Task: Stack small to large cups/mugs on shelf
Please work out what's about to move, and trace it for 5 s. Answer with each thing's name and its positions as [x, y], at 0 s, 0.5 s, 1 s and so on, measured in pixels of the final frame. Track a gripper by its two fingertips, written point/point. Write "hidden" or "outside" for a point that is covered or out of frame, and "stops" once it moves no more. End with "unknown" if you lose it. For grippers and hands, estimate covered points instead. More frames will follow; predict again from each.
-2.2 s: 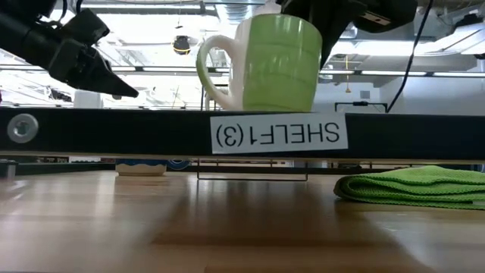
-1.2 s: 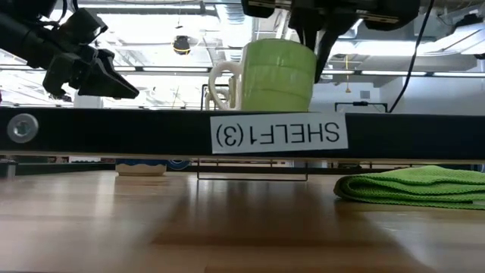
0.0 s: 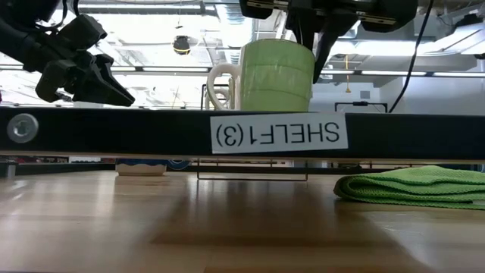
green mug with white handle: [270, 83] [264, 80] [264, 80] [262, 79] [257, 78] [255, 77] [259, 80] [263, 83] stops
robot's right gripper: [307, 75]/[309, 75] [301, 73]/[304, 74] [301, 73]/[304, 74] [300, 73]/[304, 74] [292, 70]/[296, 71] [292, 70]/[296, 71] [295, 71]/[299, 72] [302, 79]/[312, 81] [292, 77]/[309, 81] [284, 72]/[309, 79] [283, 31]/[308, 38]

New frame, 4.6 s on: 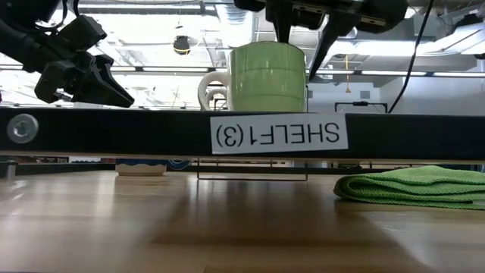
robot's left gripper: [134, 102]/[131, 104] [132, 106]/[129, 109] [139, 92]/[138, 92] [146, 76]/[145, 74] [149, 66]/[148, 63] [149, 65]/[149, 63] [149, 66]/[149, 63] [149, 66]/[149, 63] [149, 66]/[149, 64] [149, 66]/[149, 64] [149, 63]/[153, 62]
robot's right gripper: [283, 68]/[309, 74] [288, 23]/[312, 31] outside/[301, 1] outside outside outside outside [330, 45]/[336, 48] [362, 65]/[369, 68] [375, 76]/[382, 78] [375, 76]/[381, 79]

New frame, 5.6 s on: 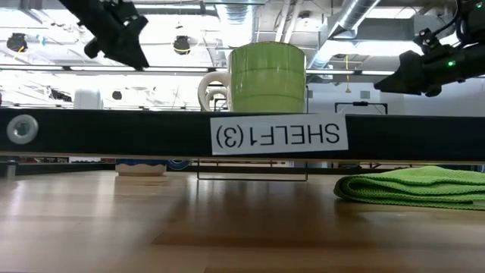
blue mug with beige base: [145, 153] [145, 153] [145, 153] [145, 153] [145, 153] [145, 153] [145, 153] [145, 153] [147, 152] [152, 144] [156, 86]
robot's left gripper: [143, 69]/[148, 67] [141, 108]/[153, 106] [129, 124]/[143, 125] [134, 125]/[142, 126] [141, 124]/[146, 125] [134, 141]/[138, 145] [133, 147]/[136, 150] [136, 148]/[137, 148] [136, 149]/[137, 149] [138, 139]/[138, 139] [138, 83]/[138, 83]
robot's right gripper: [376, 87]/[381, 89] [376, 88]/[382, 91] [377, 95]/[383, 97] [377, 96]/[383, 98] [377, 96]/[383, 98] [378, 97]/[383, 99] [378, 98]/[384, 100] [379, 100]/[384, 102] [380, 104]/[385, 105] stops

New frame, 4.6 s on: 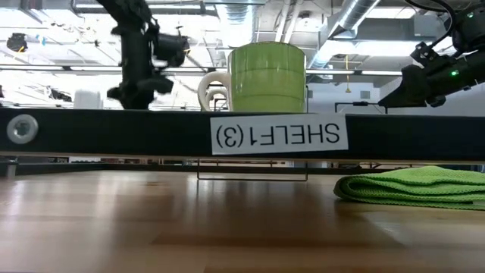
blue mug with beige base: [155, 136] [154, 79] [143, 41] [160, 8] [189, 0] [219, 0] [265, 4] [271, 15] [231, 15] [171, 27] [154, 32]
robot's left gripper: [140, 131]/[140, 131] [128, 74]/[128, 74] [126, 51]/[126, 51] [143, 9]/[143, 9] outside outside outside [211, 7]/[211, 7] [187, 9]/[187, 9] [151, 29]/[151, 29] [147, 46]/[147, 46]
robot's right gripper: [380, 104]/[385, 105] [380, 104]/[385, 105] [380, 103]/[386, 106] [383, 112]/[389, 114] [384, 115]/[390, 118] [381, 119]/[388, 122] stops

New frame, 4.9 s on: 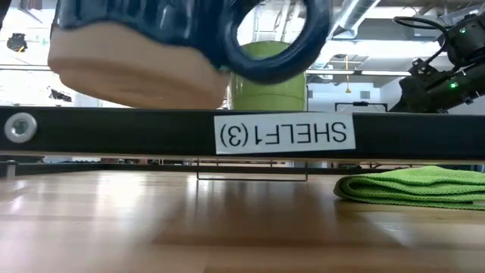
blue mug with beige base: [161, 32] [127, 32] [128, 25] [118, 21] [123, 20] [123, 20] [130, 21] [139, 24] [142, 32] [147, 38] [172, 35]
robot's left gripper: [148, 42]/[148, 42] [146, 47]/[146, 47] [164, 33]/[164, 33] [169, 30]/[169, 30] [180, 33]/[180, 33] [188, 25]/[188, 25] [200, 16]/[200, 16] outside [221, 2]/[221, 2] [219, 0]/[219, 0] outside

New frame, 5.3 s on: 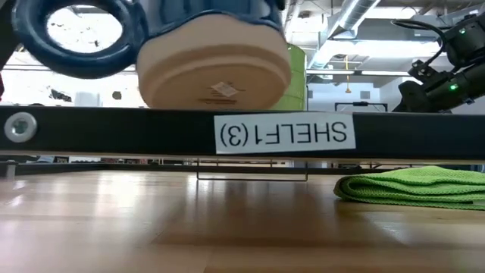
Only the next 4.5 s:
robot's left gripper: [265, 5]/[265, 5] outside [272, 23]/[272, 23] [287, 16]/[268, 21] [292, 12]/[272, 17] outside [260, 5]/outside outside outside outside

